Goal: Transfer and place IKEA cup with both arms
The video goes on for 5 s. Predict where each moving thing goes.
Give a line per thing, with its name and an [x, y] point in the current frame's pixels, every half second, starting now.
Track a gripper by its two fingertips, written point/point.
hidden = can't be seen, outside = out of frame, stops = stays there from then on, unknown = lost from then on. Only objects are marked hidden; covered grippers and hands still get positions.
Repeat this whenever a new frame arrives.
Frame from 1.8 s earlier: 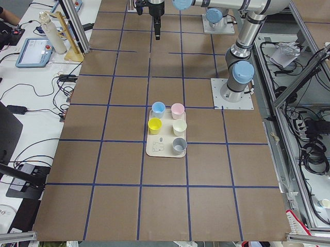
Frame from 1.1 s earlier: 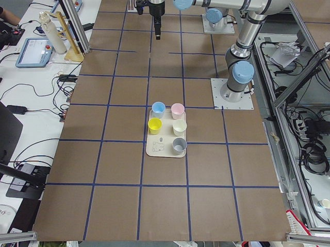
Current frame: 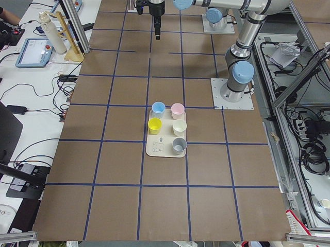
robot's left gripper: [158, 40]/[158, 29] [158, 39]/[157, 29] [160, 35]/[160, 23] [164, 36]/[164, 22] [163, 34]/[163, 18] [162, 33]/[159, 17] [156, 25]/[150, 10] [156, 23]/[150, 11] [163, 20]/[157, 7] [165, 18]/[159, 4] [164, 15]/[159, 2]
robot's right gripper: outside outside outside outside [153, 4]/[154, 1] [155, 2]/[158, 4] outside/[158, 1] outside/[159, 1] outside/[159, 3] outside/[160, 5] outside/[162, 6]

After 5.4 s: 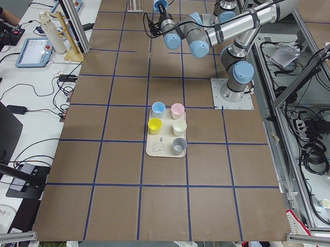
light blue cup: [160, 4] [160, 4] [160, 3] [160, 3] hidden hidden [166, 83] [162, 109] [160, 126] [158, 141] [157, 143]
robot's left gripper: [163, 12]/[160, 3] [162, 8]/[161, 6] [161, 7]/[161, 6] [162, 10]/[162, 9] [164, 33]/[164, 32] [168, 59]/[168, 59] [166, 92]/[166, 91] [160, 120]/[160, 119] [159, 141]/[159, 141] [157, 148]/[157, 148] [156, 151]/[156, 150]
robot's right gripper: outside/[162, 7] outside/[162, 7] outside/[162, 6] outside outside/[155, 1] outside outside outside outside stops

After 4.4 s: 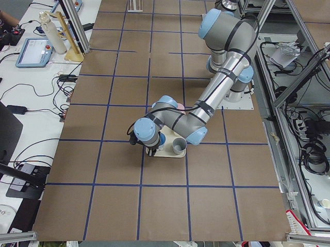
robot's left gripper: [157, 148]/[157, 147] [156, 151]/[156, 150] [156, 152]/[156, 152] [156, 152]/[156, 152] [155, 154]/[156, 151] [151, 154]/[154, 146] [144, 130]/[148, 113] [155, 81]/[157, 66] [165, 55]/[165, 43] [162, 46]/[162, 36] [158, 45]/[158, 35]

